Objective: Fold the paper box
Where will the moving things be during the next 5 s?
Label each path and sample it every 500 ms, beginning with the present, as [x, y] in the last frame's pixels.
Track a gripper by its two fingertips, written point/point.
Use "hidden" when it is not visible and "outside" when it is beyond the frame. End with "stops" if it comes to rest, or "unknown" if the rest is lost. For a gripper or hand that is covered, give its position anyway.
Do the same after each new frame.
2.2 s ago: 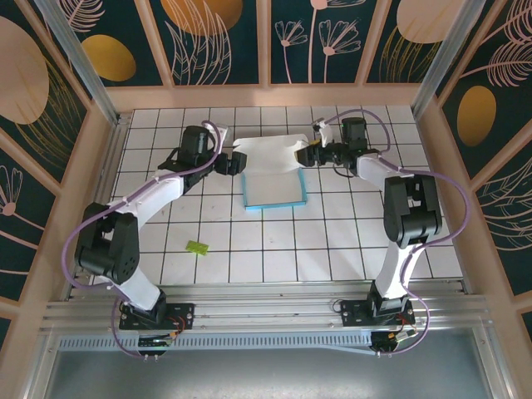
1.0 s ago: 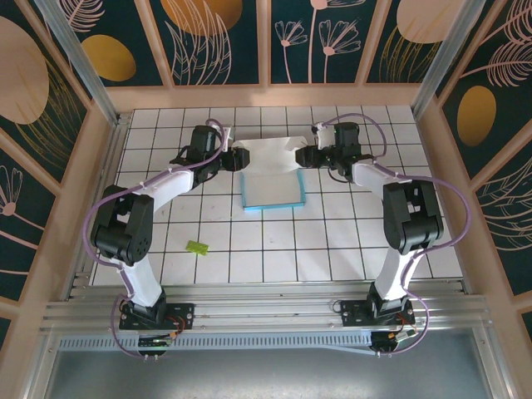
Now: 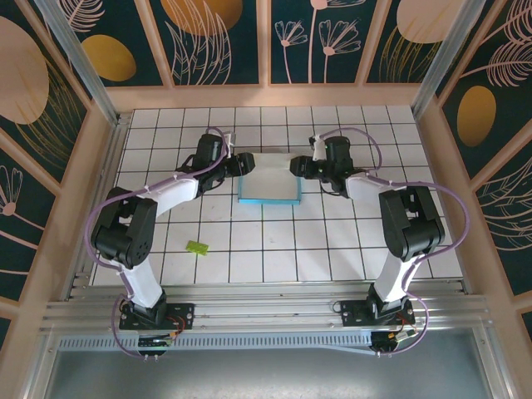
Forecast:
robot's left gripper: [239, 162]/[252, 160] [240, 170]/[253, 168] [242, 183]/[254, 181] [238, 186]/[251, 185] [215, 139]/[228, 134] [229, 160]/[241, 154] [236, 175]/[242, 172] [235, 184]/[240, 181] [230, 186]/[237, 182] [235, 187]/[242, 183] [239, 193]/[244, 191]
robot's right gripper: [291, 164]/[300, 165] [290, 170]/[299, 170] [288, 181]/[297, 181] [290, 180]/[305, 180] [310, 146]/[322, 151] [295, 159]/[303, 168] [293, 169]/[297, 174] [293, 179]/[297, 183] [295, 178]/[301, 183] [292, 179]/[298, 184] [295, 186]/[298, 188]

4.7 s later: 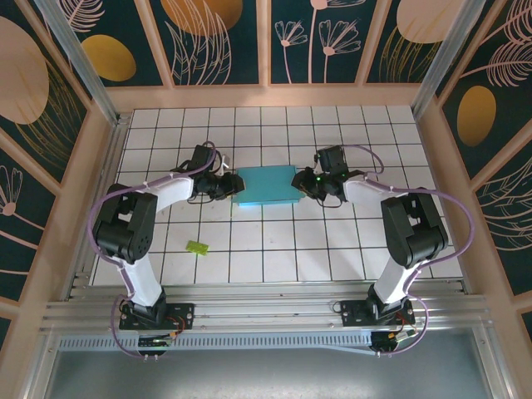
blue and white paper box: [267, 185] [267, 185] [268, 185] [268, 187] [269, 190] [269, 190] [274, 188] [279, 185] [279, 185] [274, 177] [270, 171]
robot's left gripper: [238, 191]/[244, 188] [238, 193]/[244, 190] [230, 181]/[242, 177] [236, 191]/[244, 189] [231, 194]/[246, 188] [226, 182]/[246, 175] [227, 187]/[246, 178] [246, 187]/[256, 178] [261, 188]/[265, 182] [256, 180]/[260, 175] [252, 173]/[256, 168]
robot's right gripper: [293, 184]/[299, 188] [295, 188]/[300, 191] [295, 174]/[306, 179] [294, 189]/[301, 192] [294, 186]/[303, 190] [294, 181]/[299, 184] [302, 182]/[304, 184] [307, 182]/[309, 184] [308, 182]/[311, 185] [303, 160]/[317, 156] [276, 206]/[289, 179]

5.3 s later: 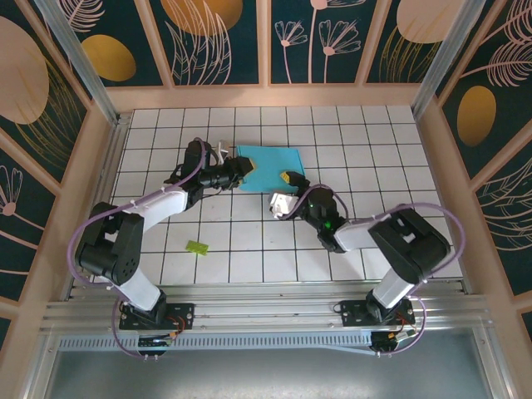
blue and white paper box: [269, 170] [266, 171] [262, 173] [258, 176] [257, 182] [259, 186] stops
robot's left gripper: [252, 172]/[255, 167] [250, 172]/[254, 166] [230, 160]/[242, 148] [162, 135]/[190, 129] [168, 156]/[198, 155] [190, 162]/[216, 173] [189, 162]/[216, 172] [194, 161]/[219, 164] [210, 161]/[229, 164] [213, 163]/[230, 166] [214, 166]/[229, 168]
robot's right gripper: [273, 198]/[282, 176] [276, 179]/[281, 169] [282, 179]/[286, 172] [273, 181]/[274, 172] [266, 186]/[266, 178] [267, 188]/[267, 179] [261, 185]/[261, 169] [293, 157]/[306, 150] [295, 170]/[304, 170] [290, 171]/[296, 171] [292, 171]/[298, 170]

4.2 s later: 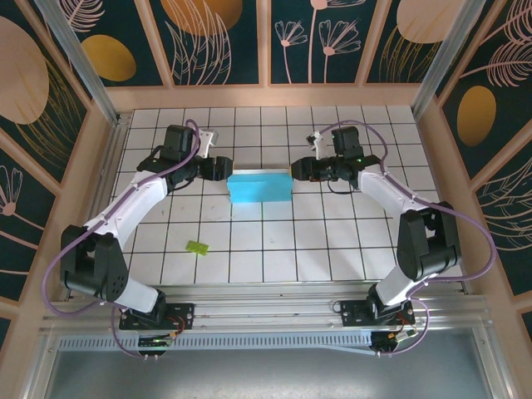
robot's left gripper: [212, 163]/[230, 166] [214, 165]/[229, 167] [214, 167]/[229, 169] [215, 168]/[229, 170] [217, 168]/[229, 171] [220, 170]/[227, 172] [222, 171]/[226, 171] [224, 170]/[226, 170] [225, 170]/[227, 170] [225, 171]/[226, 171] [226, 176]/[227, 176]

